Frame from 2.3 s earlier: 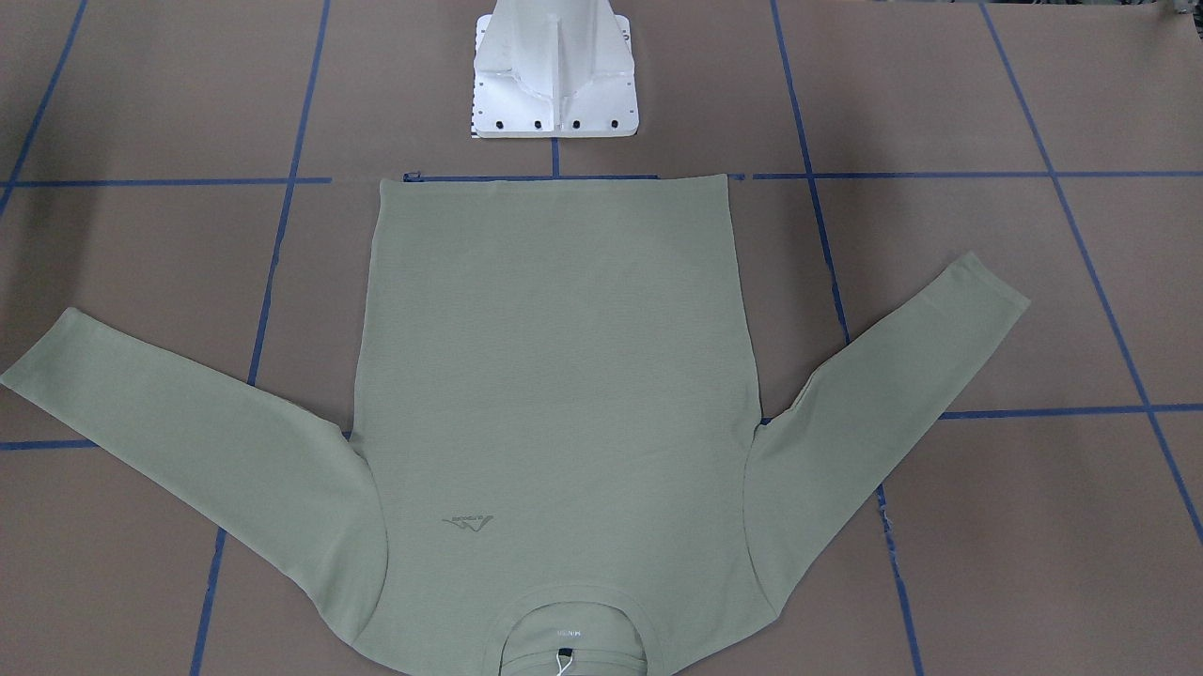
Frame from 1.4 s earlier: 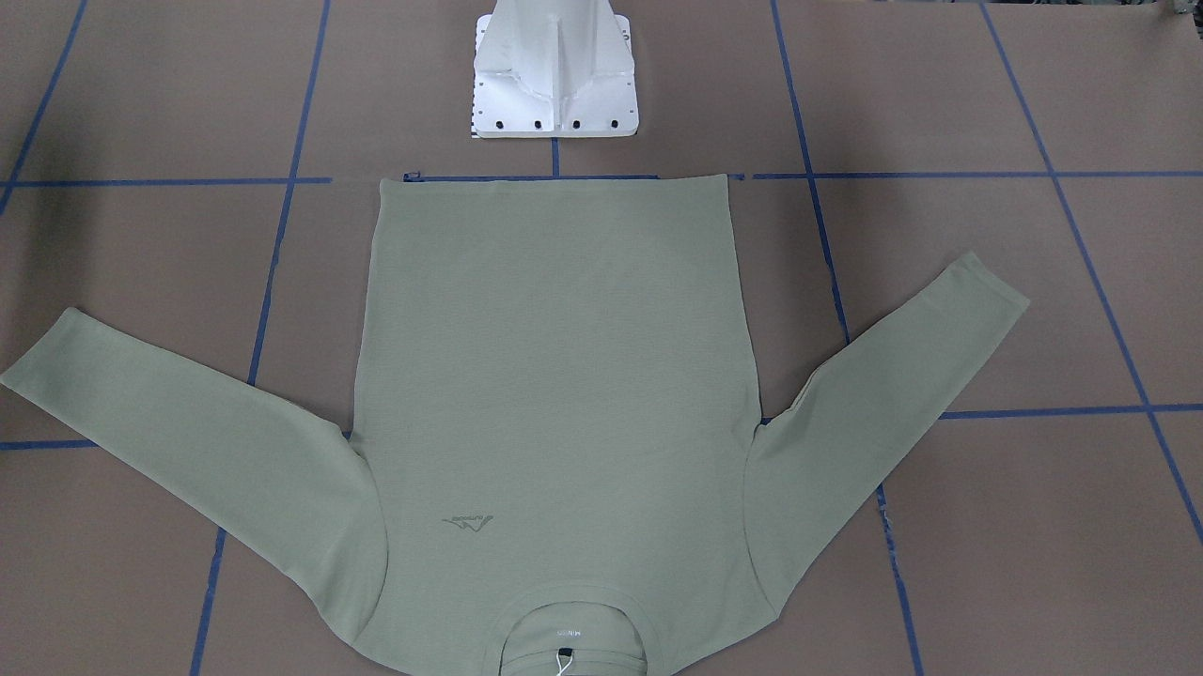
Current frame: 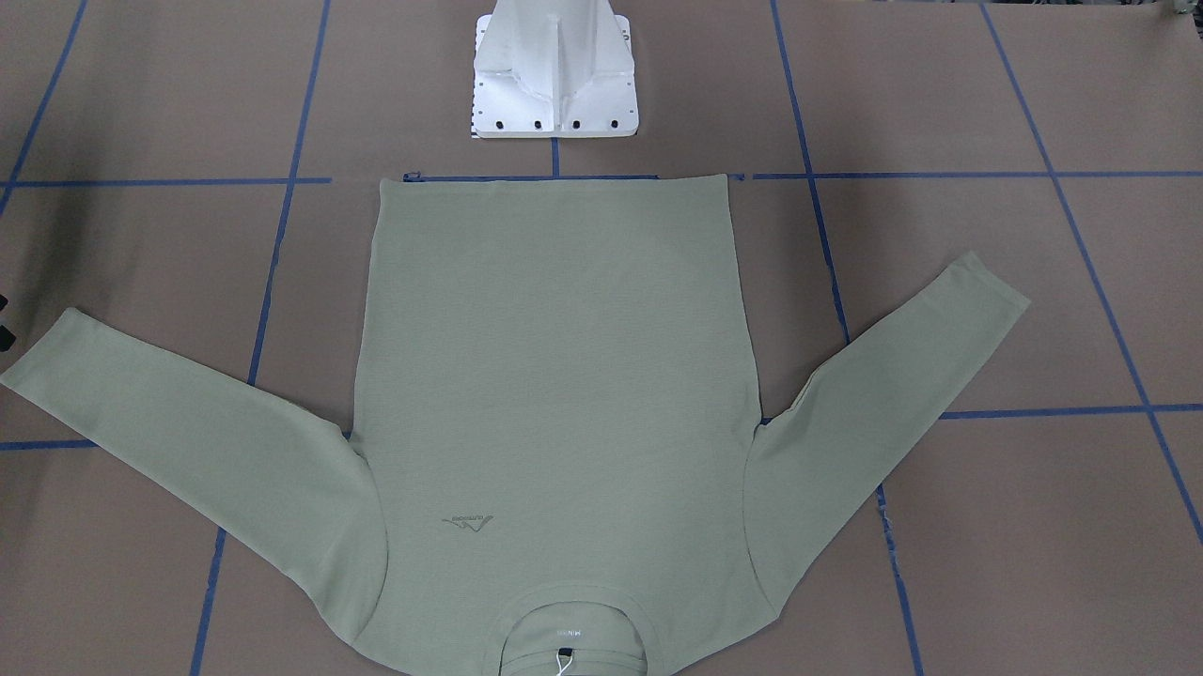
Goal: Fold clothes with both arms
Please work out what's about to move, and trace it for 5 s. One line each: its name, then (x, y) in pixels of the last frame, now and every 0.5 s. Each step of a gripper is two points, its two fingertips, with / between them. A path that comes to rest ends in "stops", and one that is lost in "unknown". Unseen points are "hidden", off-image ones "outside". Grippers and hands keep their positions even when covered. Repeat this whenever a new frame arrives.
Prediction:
green long-sleeve shirt: (549, 436) (549, 436) (549, 436) (549, 436) (549, 436) (549, 436) (550, 436) (558, 438) (572, 438) (590, 436) (604, 432)
robot's right gripper: (9, 348)/outside (3, 358)/outside (30, 371)/outside (41, 373)/outside (48, 374)/outside (47, 375)/(11, 381) (40, 374)/(39, 375) (53, 376)/(52, 376) (153, 427)/(151, 427) (386, 484)/(385, 484) (583, 494)/(582, 493)

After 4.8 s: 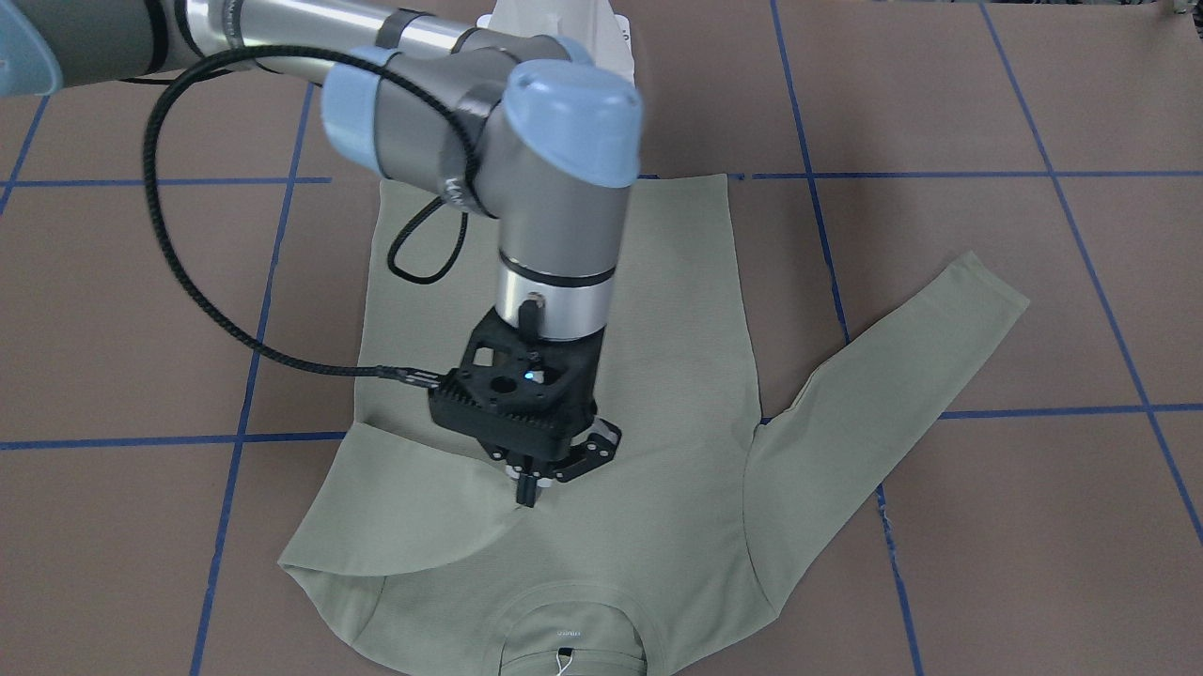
robot's left gripper: outside outside outside outside outside outside outside/(1201, 220) (1147, 271)/(1073, 238) (1059, 265)/(997, 235) (1024, 271)/(974, 246) (996, 276)/(957, 253)
robot's right gripper: (522, 499)/(521, 499) (647, 469)/(646, 469) (714, 390)/(713, 389) (726, 382)/(725, 382) (749, 399)/(721, 395) (783, 404)/(697, 391) (617, 419)/(522, 415) (311, 403)/(204, 422) (179, 354)/(71, 377) (171, 347)/(64, 370) (172, 348)/(64, 370)

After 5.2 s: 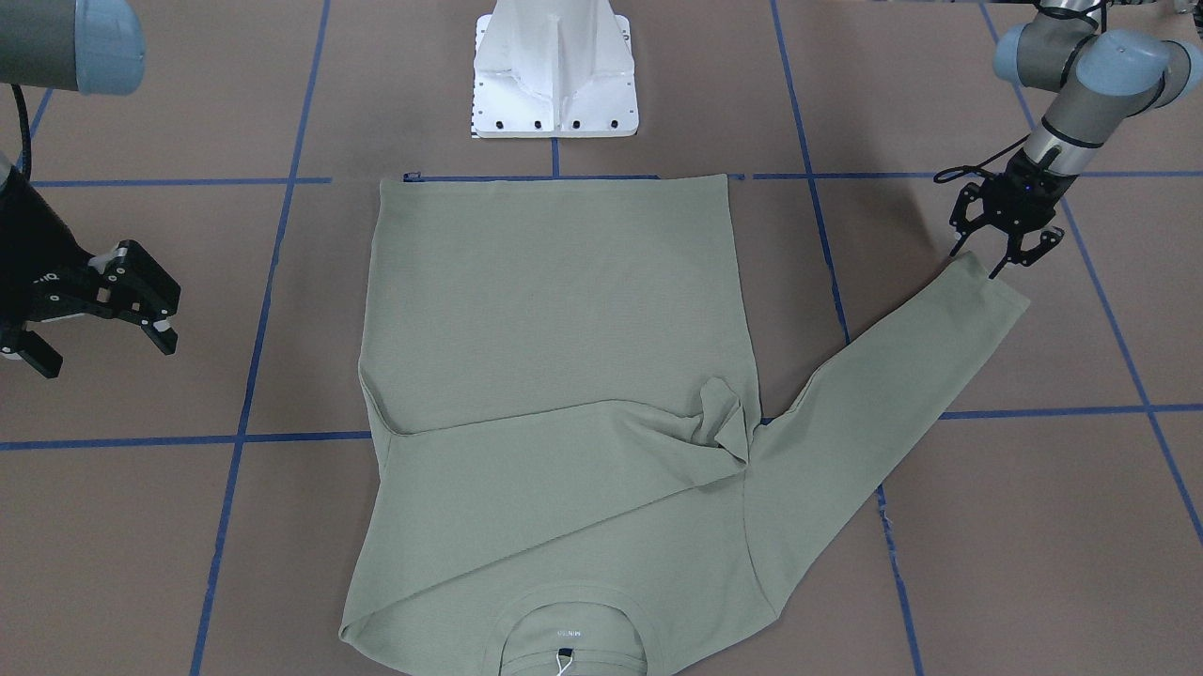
green long-sleeve shirt: (609, 430) (606, 432) (603, 433) (594, 435) (579, 437) (571, 438) stops
robot's left gripper: (991, 276)/(954, 255) (974, 273)/(970, 271) (980, 306)/(978, 305) (910, 394)/(908, 393) (696, 432)/(694, 432) (506, 415)/(504, 415) (459, 379)/(457, 378) (444, 356)/(424, 344) (526, 401)/(461, 366) (698, 403)/(627, 368) (840, 365)/(768, 326)
robot's right gripper: (171, 348)/(64, 370) (172, 349)/(65, 370) (143, 351)/(35, 373) (54, 352)/outside (44, 353)/outside (42, 354)/outside (40, 354)/outside (40, 355)/outside (86, 358)/outside (258, 364)/(158, 378) (451, 392)/(370, 394)

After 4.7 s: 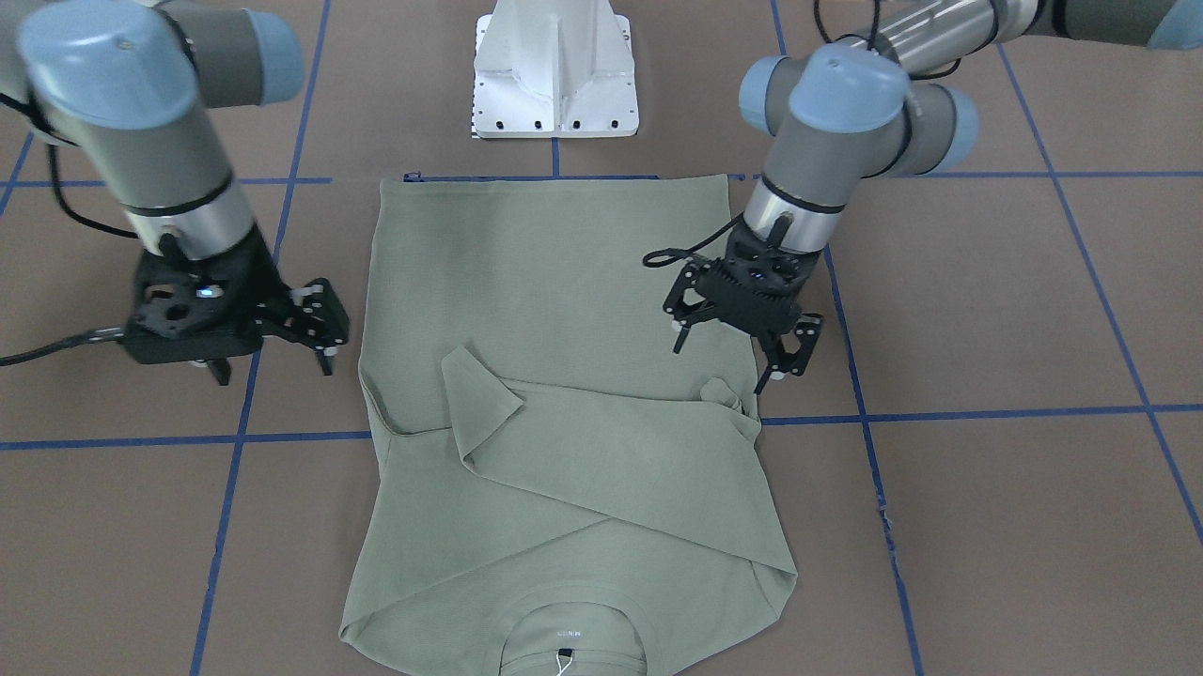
robot's left gripper: (754, 388)/(682, 351) (858, 356)/(785, 316) (865, 342)/(795, 300) stops
robot's right gripper: (329, 370)/(234, 380) (485, 398)/(413, 398) (530, 397)/(476, 395) (545, 405)/(501, 404) (536, 407)/(495, 406) (526, 407)/(494, 407) (507, 412)/(494, 412) (462, 432)/(460, 432) (405, 432)/(404, 432) (396, 435)/(395, 435) (431, 442)/(384, 452)

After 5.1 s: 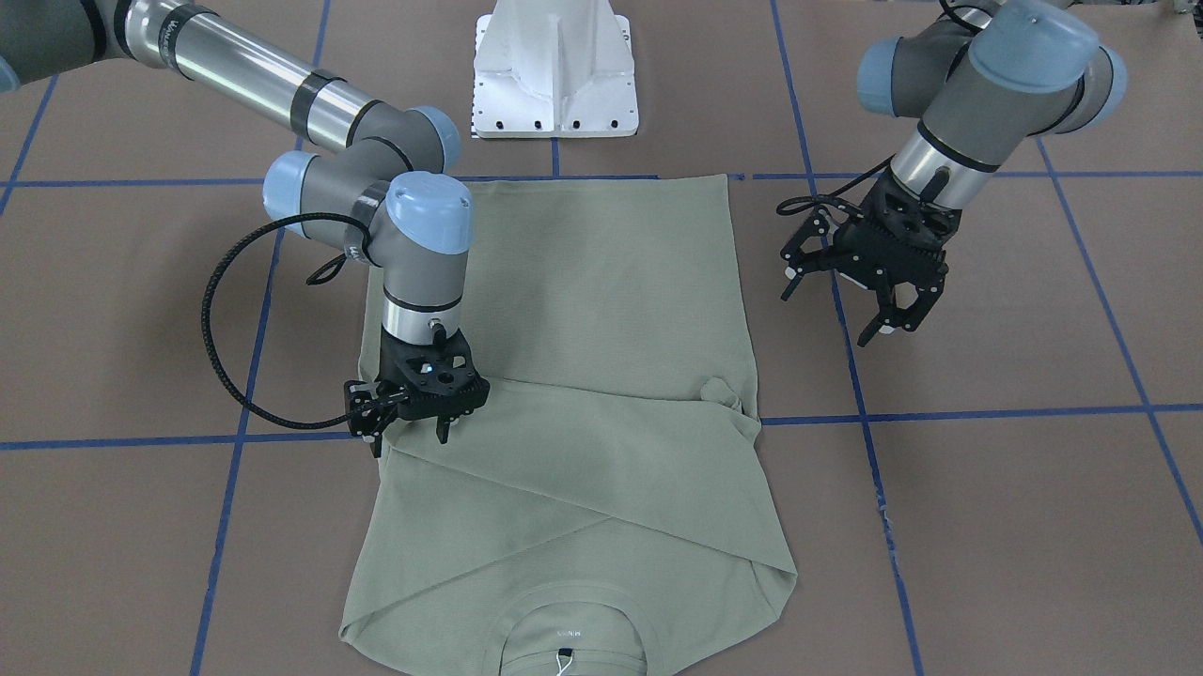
robot's left gripper: (857, 341)/(788, 299) (855, 330)/(783, 292) (834, 287)/(766, 265) (765, 223)/(719, 212) (747, 182)/(713, 180) (730, 173)/(703, 173) (713, 173)/(691, 173) (717, 173)/(694, 173) (721, 174)/(698, 174) (723, 182)/(706, 182) (721, 183)/(707, 183)
robot's right gripper: (438, 441)/(382, 453) (471, 402)/(395, 419) (451, 310)/(383, 311) (434, 211)/(378, 209) (411, 179)/(361, 180) stops

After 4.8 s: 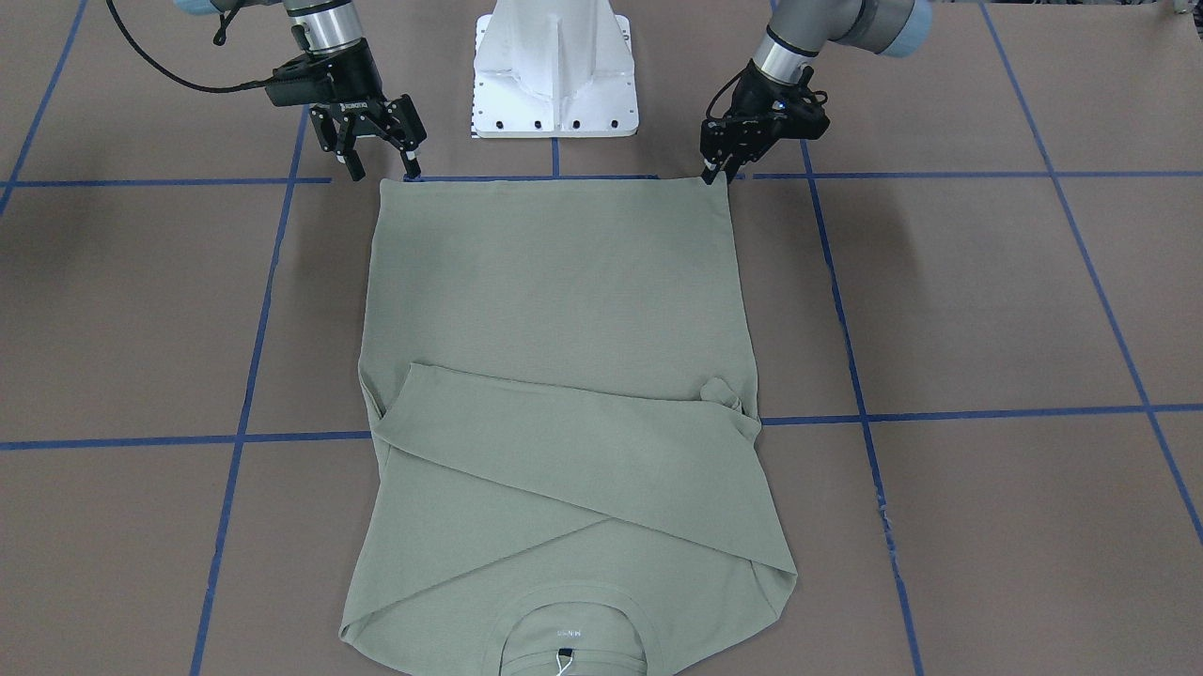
green long-sleeve shirt: (564, 436) (564, 436) (564, 436) (564, 436) (564, 436) (564, 436) (564, 436) (562, 413) (558, 357) (555, 325) (559, 377)
robot's left gripper: (723, 183)/(706, 183) (719, 184)/(709, 184) (714, 183)/(713, 183) (711, 184)/(710, 184) (710, 184)/(709, 184) (710, 183)/(709, 183) (709, 183)/(708, 183) (700, 163)/(698, 163) (692, 43)/(691, 43) (692, 51)/(691, 50) (739, 184)/(737, 183)
robot's right gripper: (414, 179)/(363, 181) (415, 181)/(364, 183) (420, 181)/(372, 182) (405, 192)/(365, 187) (403, 190)/(362, 184) (407, 189)/(385, 186) (398, 190)/(397, 190) (390, 166)/(389, 166) (364, 66)/(363, 66) (384, 82)/(383, 82) (374, 210)/(372, 210)

